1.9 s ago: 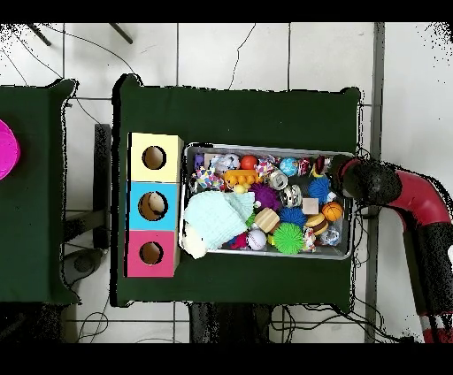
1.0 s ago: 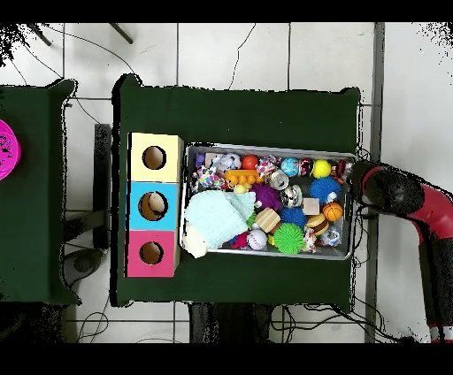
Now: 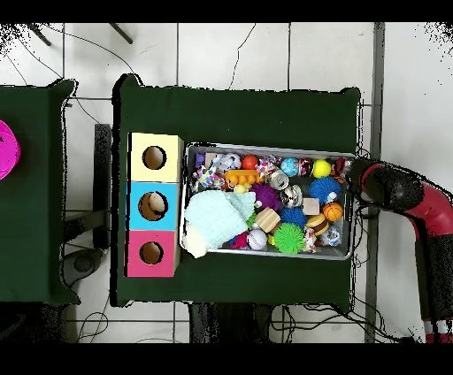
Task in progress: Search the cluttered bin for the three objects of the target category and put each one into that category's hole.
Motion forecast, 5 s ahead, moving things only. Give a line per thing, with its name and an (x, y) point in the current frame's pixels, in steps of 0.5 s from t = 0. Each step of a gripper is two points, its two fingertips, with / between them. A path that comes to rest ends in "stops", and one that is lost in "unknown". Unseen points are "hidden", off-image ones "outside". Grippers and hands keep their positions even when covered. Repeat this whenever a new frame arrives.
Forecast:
blue spiky ball: (325, 190) (325, 190) (325, 190) (325, 190) (325, 190) (325, 190) (325, 190) (324, 191) (321, 194) (322, 198) (323, 199)
gripper: (332, 160)/(343, 162) (332, 160)/(343, 162) (331, 160)/(341, 162) (329, 160)/(339, 161) (334, 160)/(337, 160) (335, 159)/(335, 159) (335, 160)/(335, 160) (337, 164)/(337, 164) (332, 184)/(332, 184) (327, 202)/(327, 202) (329, 203)/(329, 203)

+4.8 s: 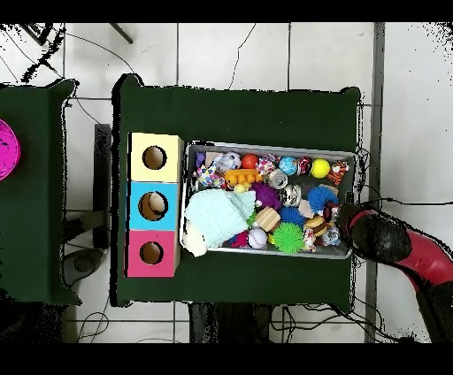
gripper: (329, 202)/(329, 202) (330, 203)/(330, 203) (327, 200)/(339, 201) (330, 199)/(343, 200) (333, 200)/(345, 201) (334, 198)/(346, 199) (332, 189)/(344, 189) (334, 177)/(346, 178) (334, 174)/(346, 175) (333, 169)/(345, 170) (332, 169)/(343, 170)

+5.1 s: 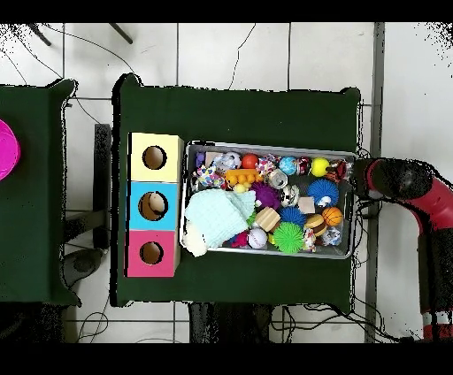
orange striped tiger toy: (337, 171) (339, 170) (339, 170) (336, 171) (331, 178) (322, 192) (306, 211) (279, 226) (243, 241) (206, 255) (179, 263)
gripper: (332, 168)/(343, 170) (342, 165)/(342, 165) (342, 165)/(342, 165) (340, 168)/(340, 168) (336, 176)/(336, 176) (328, 186)/(328, 186) (310, 205)/(310, 205) (286, 219)/(286, 219) (244, 235)/(244, 235) (206, 253)/(206, 253) (180, 263)/(180, 263)

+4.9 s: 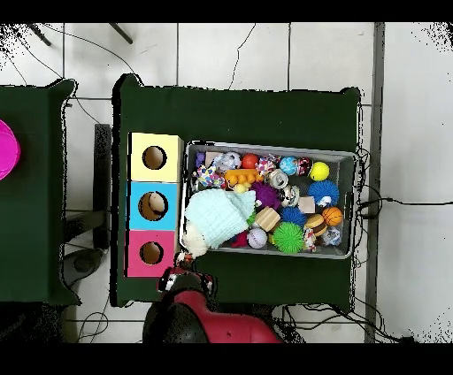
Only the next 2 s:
orange striped tiger toy: (185, 262) (165, 263) (154, 257) stops
gripper: (187, 262)/(187, 262) (160, 267)/(160, 267) (152, 255)/(152, 255) (154, 250)/(154, 250) (155, 245)/(164, 249)

